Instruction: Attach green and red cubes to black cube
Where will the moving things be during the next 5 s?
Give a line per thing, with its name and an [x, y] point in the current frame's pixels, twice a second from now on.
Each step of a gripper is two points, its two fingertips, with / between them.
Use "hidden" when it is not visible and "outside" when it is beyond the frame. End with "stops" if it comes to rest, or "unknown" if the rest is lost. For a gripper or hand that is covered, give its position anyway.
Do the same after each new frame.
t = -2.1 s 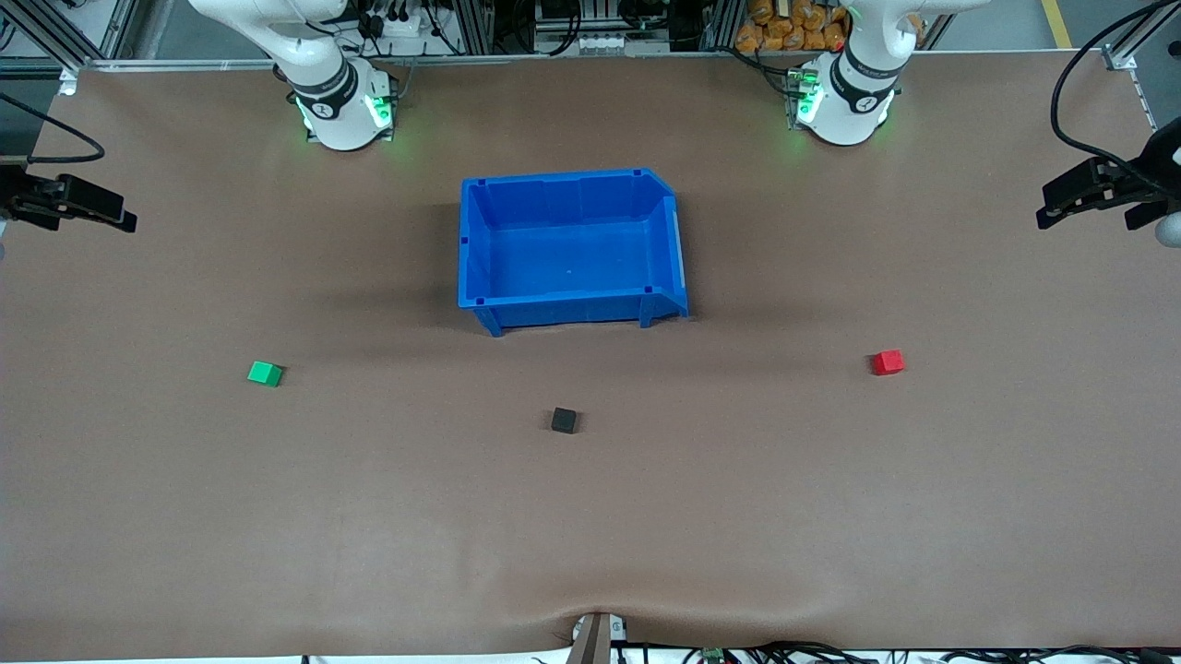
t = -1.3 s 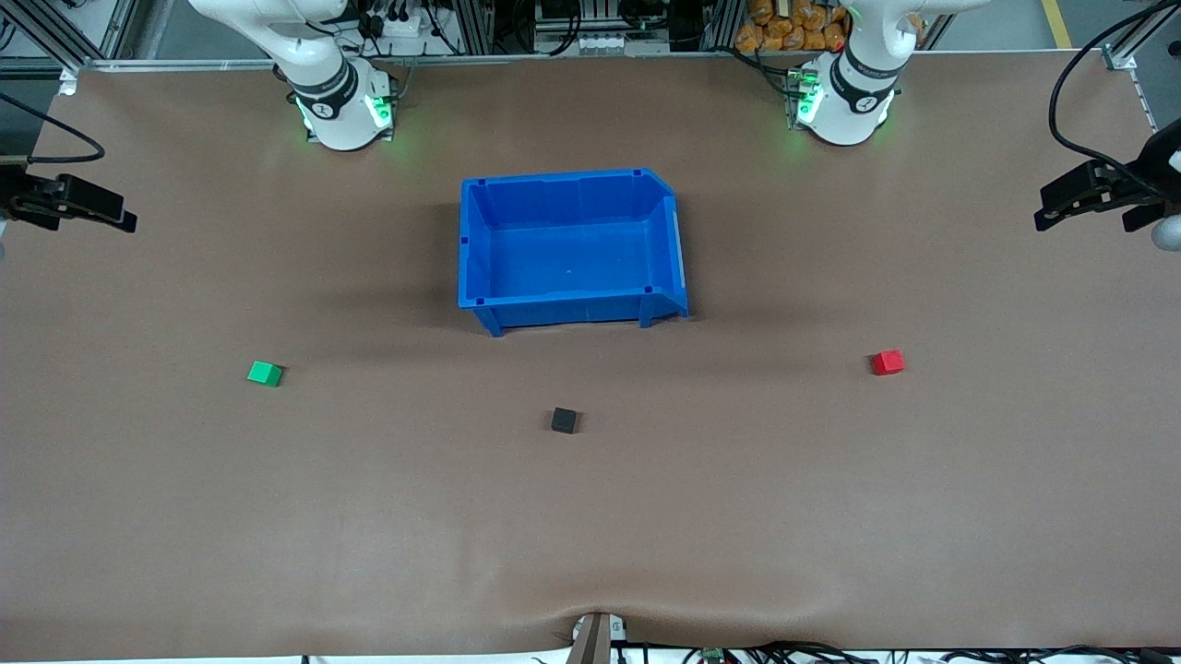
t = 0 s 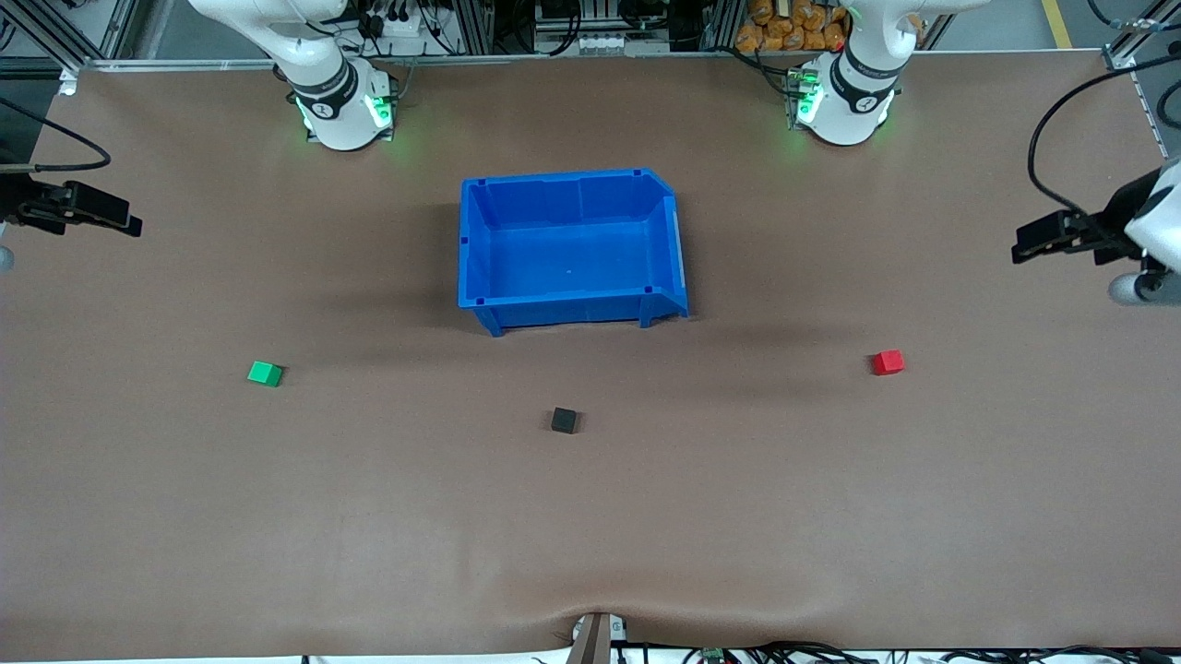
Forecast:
red cube: [888, 363] [888, 363] [888, 363] [888, 363] [888, 363] [888, 363] [888, 363] [888, 363] [887, 366] [883, 377] [842, 394]
robot's left gripper: [1019, 262]/[1096, 262] [987, 315]/[1055, 307] [946, 361]/[992, 325] [946, 384]/[978, 340] [925, 368]/[973, 351] [879, 369]/[926, 358] [876, 368]/[922, 361] [875, 368]/[912, 363] [882, 368]/[903, 366] [880, 381]/[899, 377] [841, 403]/[858, 392]
robot's right gripper: [69, 228]/[138, 229] [68, 228]/[138, 230] [68, 228]/[138, 230] [60, 227]/[130, 230] [72, 239]/[140, 242] [102, 263]/[167, 266] [140, 289]/[200, 291] [174, 333]/[227, 337] [195, 361]/[239, 367] [246, 372]/[289, 377] [244, 368]/[286, 373]

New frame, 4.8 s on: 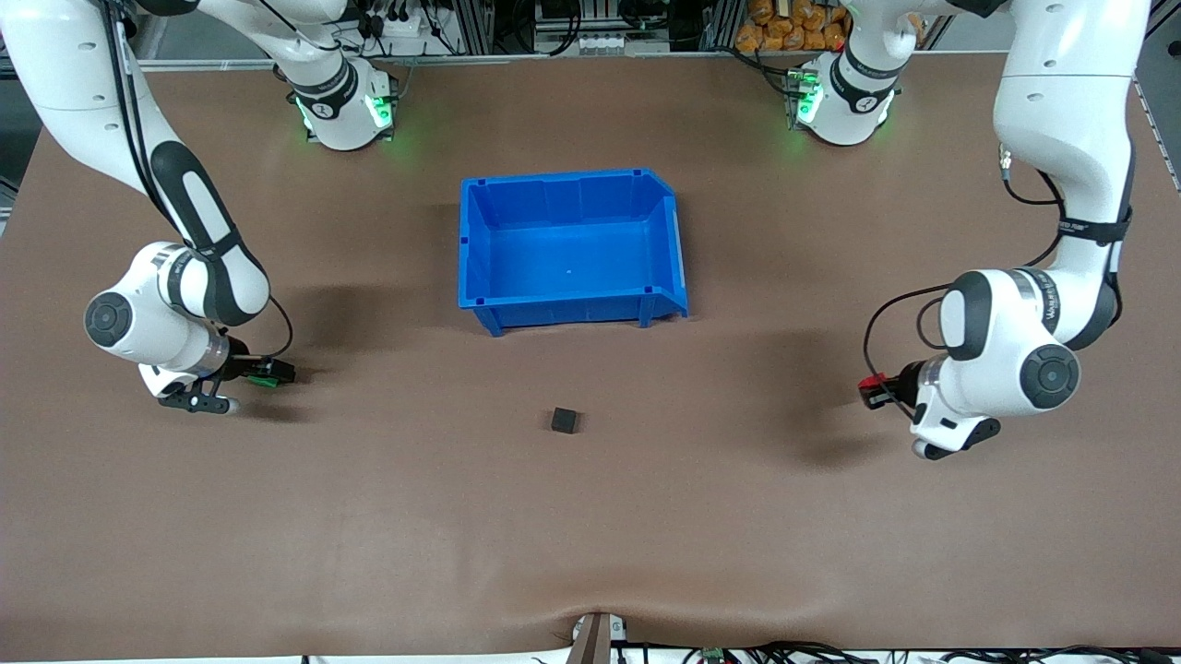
green cube: [266, 373] [263, 374] [258, 375] [242, 380] [214, 389] [223, 407] [389, 415] hidden hidden hidden hidden
red cube: [873, 387] [801, 401] [741, 409] [693, 420] [654, 424] [617, 422] [599, 421] [594, 421] [586, 417] stops
robot's left gripper: [869, 394]/[888, 386] [797, 409]/[812, 395] [738, 418]/[749, 400] [690, 430]/[696, 410] [649, 433]/[652, 413] [615, 432]/[618, 412] [599, 430]/[601, 410] [595, 429]/[597, 410] [583, 424]/[584, 404] stops
robot's right gripper: [247, 371]/[289, 376] [242, 367]/[284, 372] [253, 373]/[271, 375] [238, 376]/[257, 374] [200, 390]/[219, 379] [220, 417]/[233, 396] [397, 426]/[401, 404] [452, 431]/[456, 410] [486, 426]/[490, 406] [496, 427]/[500, 407] [519, 423]/[524, 403]

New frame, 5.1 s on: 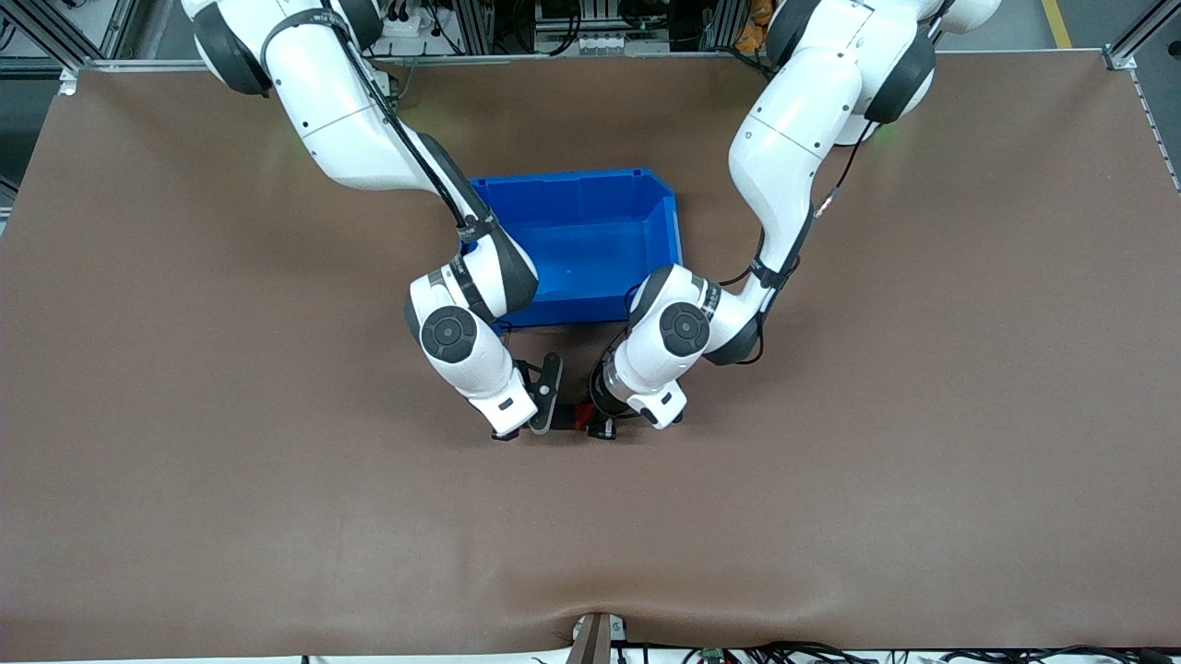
robot's left gripper: [586, 425]/[585, 405] [591, 438]/[589, 394] [604, 448]/[608, 400] [648, 460]/[661, 414] [708, 468]/[733, 424] [764, 472]/[801, 433] [849, 470]/[904, 446] [948, 423]/[1018, 413] [1010, 341]/[1091, 336] [1064, 257]/[1142, 252] [1023, 227]/[1101, 226]
robot's right gripper: [521, 424]/[525, 405] [528, 424]/[532, 404] [535, 424]/[539, 405] [536, 426]/[541, 407] [541, 425]/[545, 406] [543, 426]/[549, 405] [540, 438]/[552, 392] [522, 439]/[543, 394] [402, 440]/[449, 399] [249, 375]/[313, 358] [113, 248]/[179, 250]

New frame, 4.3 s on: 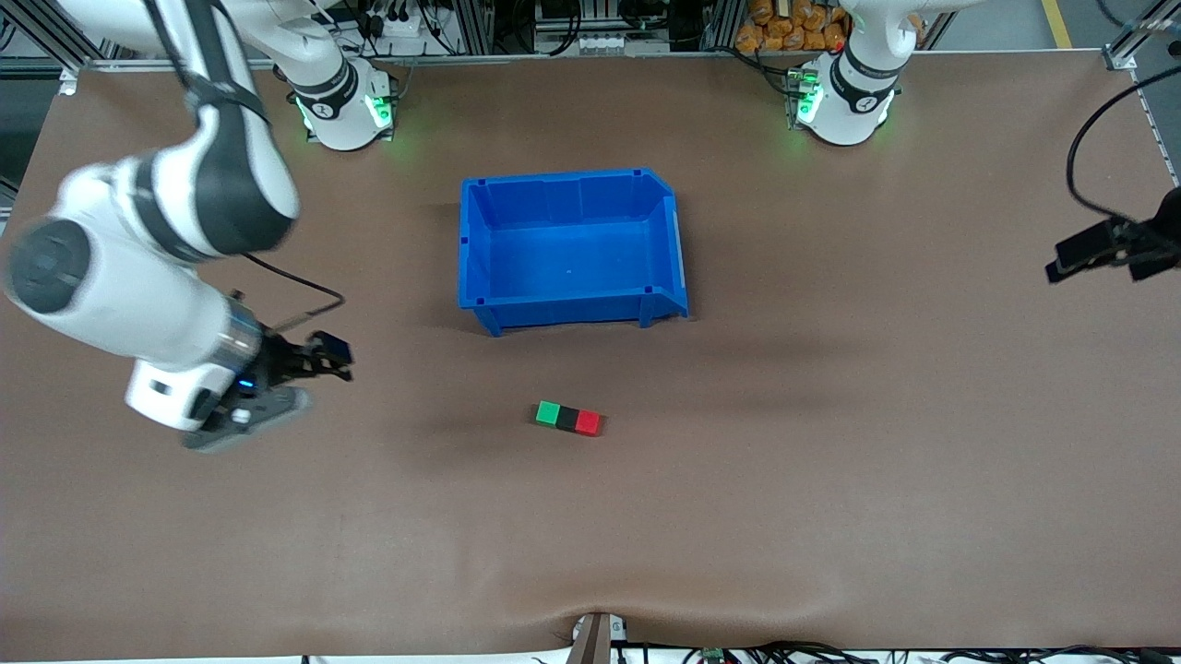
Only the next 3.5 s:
robot's left gripper: [1053, 282]/[1132, 278] [1026, 222]/[1104, 221] [1033, 257]/[1113, 257] stops
robot's right gripper: [289, 404]/[350, 377] [140, 290]/[206, 286] [109, 201]/[179, 210] [99, 206]/[167, 217] [96, 209]/[166, 218] [95, 215]/[166, 221] stops

